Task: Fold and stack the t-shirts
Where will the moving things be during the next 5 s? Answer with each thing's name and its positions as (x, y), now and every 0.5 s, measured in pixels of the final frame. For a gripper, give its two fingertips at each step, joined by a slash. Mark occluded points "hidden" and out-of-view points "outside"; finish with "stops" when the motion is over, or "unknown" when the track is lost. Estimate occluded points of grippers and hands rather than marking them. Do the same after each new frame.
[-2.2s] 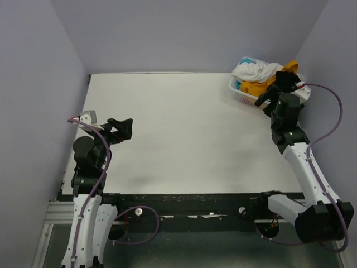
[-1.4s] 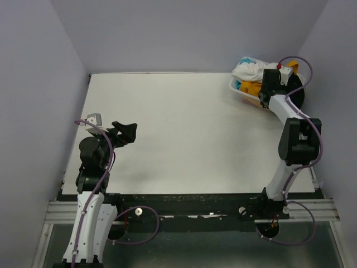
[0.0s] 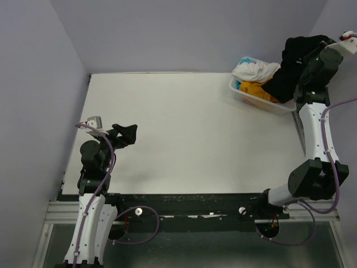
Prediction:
black t-shirt: (293, 69) (253, 88) (205, 114) (206, 132) (206, 132) (206, 132) (206, 130) (204, 127) (191, 122) (177, 117) (172, 99)
robot's left gripper: (119, 128)/(136, 124) (121, 126)/(137, 124) (130, 137)/(142, 132) (136, 149)/(148, 141) (163, 138)/(179, 135) (167, 142)/(181, 141) (177, 144)/(177, 144) (177, 144)/(177, 144) (170, 117)/(170, 117) (122, 100)/(123, 100) (99, 84)/(100, 84)
robot's right gripper: (320, 46)/(321, 46) (303, 20)/(303, 20) (214, 77)/(214, 77) (206, 114)/(223, 116) (220, 137)/(237, 141) (211, 157)/(229, 159) (207, 161)/(219, 161) (215, 159)/(216, 159) (228, 120)/(228, 121) (256, 87)/(256, 87) (250, 62)/(250, 62)

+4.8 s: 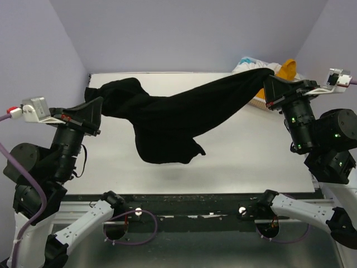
black t-shirt: (176, 114) (167, 82) (158, 55) (168, 102) (173, 125) (174, 126) (176, 141) (176, 153) stops
robot's left gripper: (99, 96)/(100, 96) (117, 64)/(117, 63) (113, 55)/(114, 55) (120, 138)/(134, 127) (120, 127)/(135, 118) (146, 132)/(161, 125) (164, 170)/(180, 167) (146, 137)/(165, 132) (139, 107)/(156, 102) (152, 120)/(167, 116) (158, 120)/(169, 118)
robot's right gripper: (263, 72)/(263, 72) (220, 62)/(220, 62) (219, 48)/(220, 48) (228, 117)/(247, 123) (214, 119)/(232, 121) (207, 134)/(223, 137) (211, 130)/(227, 134) (221, 123)/(239, 129) (226, 126)/(244, 132) (229, 126)/(247, 132) (230, 126)/(248, 133)

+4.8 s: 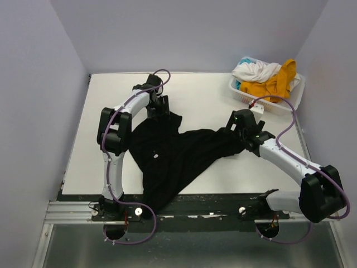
black t-shirt: (176, 153) (177, 153) (179, 154) (180, 153) (179, 153) (180, 152) (180, 143) (179, 108) (184, 100) (183, 126) (185, 153)
robot's left gripper: (159, 121)/(169, 119) (161, 126)/(173, 124) (176, 134)/(177, 134) (173, 124)/(173, 124) (164, 127)/(165, 127) (162, 124)/(162, 124) (151, 109)/(151, 109) (108, 71)/(109, 71) (77, 76)/(78, 77) (127, 49)/(128, 49) (146, 91)/(160, 91)
robot's right gripper: (229, 126)/(247, 133) (231, 126)/(249, 133) (231, 127)/(249, 134) (231, 130)/(249, 137) (229, 127)/(245, 135) (234, 129)/(238, 131) (233, 109)/(233, 109) (254, 45)/(254, 45) (286, 27)/(286, 27) (257, 49)/(257, 49) (217, 100)/(233, 104)

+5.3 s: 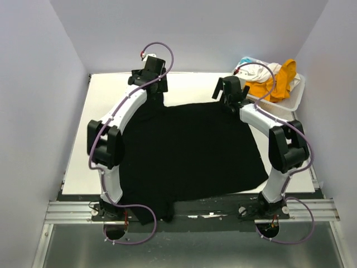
black t-shirt: (185, 155) (185, 155) (185, 155) (182, 149) (180, 144) (180, 144) (181, 141) (178, 138) (176, 135) stops
robot's left gripper: (140, 90)/(159, 88) (142, 137)/(160, 132) (152, 145)/(168, 139) (147, 128)/(163, 120) (146, 134)/(162, 126) (143, 156)/(158, 146) (148, 140)/(162, 130) (135, 109)/(150, 101) (131, 110)/(143, 99) (132, 100)/(142, 88) (130, 87)/(138, 75)
robot's right gripper: (217, 92)/(234, 98) (218, 123)/(235, 129) (218, 134)/(234, 140) (213, 121)/(228, 128) (213, 123)/(228, 130) (217, 128)/(233, 135) (217, 128)/(233, 135) (215, 129)/(231, 135) (213, 123)/(228, 130) (215, 122)/(230, 129) (217, 119)/(233, 127)

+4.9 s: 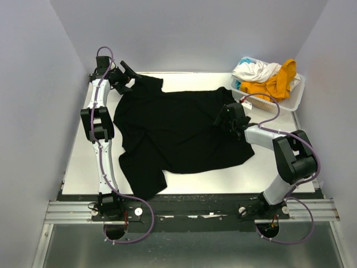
robot's left gripper: (130, 89)/(139, 77) (128, 82)/(141, 72) (147, 130)/(162, 123) (142, 155)/(158, 147) (126, 143)/(142, 133) (122, 127)/(138, 118) (132, 127)/(146, 118) (130, 146)/(144, 134) (127, 188)/(142, 174) (132, 186)/(140, 179) (135, 178)/(135, 177)
robot's right gripper: (217, 120)/(232, 128) (218, 115)/(234, 122) (219, 128)/(234, 134) (221, 137)/(235, 145) (222, 139)/(236, 148) (223, 140)/(237, 149) (227, 136)/(241, 146) (228, 136)/(242, 144) (225, 141)/(239, 149) (225, 142)/(240, 150) (228, 142)/(243, 151)

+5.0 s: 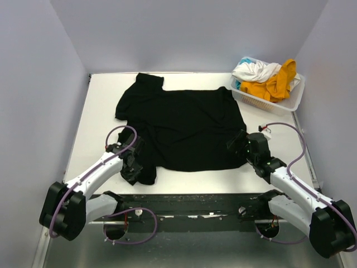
black t-shirt: (176, 130) (176, 131) (175, 132) (174, 138) (176, 142) (178, 139) (176, 133) (178, 131) (179, 128) stops
robot's left gripper: (134, 177)/(135, 177) (131, 177)/(131, 177) (131, 174)/(131, 173) (126, 184)/(126, 183) (129, 184)/(129, 184) (140, 164)/(140, 163) (135, 135)/(135, 135) (139, 119)/(139, 119) (141, 111)/(141, 111) (142, 103)/(146, 100) (132, 114)/(148, 105)
robot's right gripper: (229, 143)/(243, 151) (239, 151)/(252, 161) (243, 155)/(243, 155) (245, 159)/(246, 159) (250, 169)/(250, 169) (248, 167)/(248, 167) (250, 161)/(251, 162) (247, 152)/(248, 153) (247, 143)/(249, 145) (241, 131)/(250, 140) (237, 123)/(252, 135)

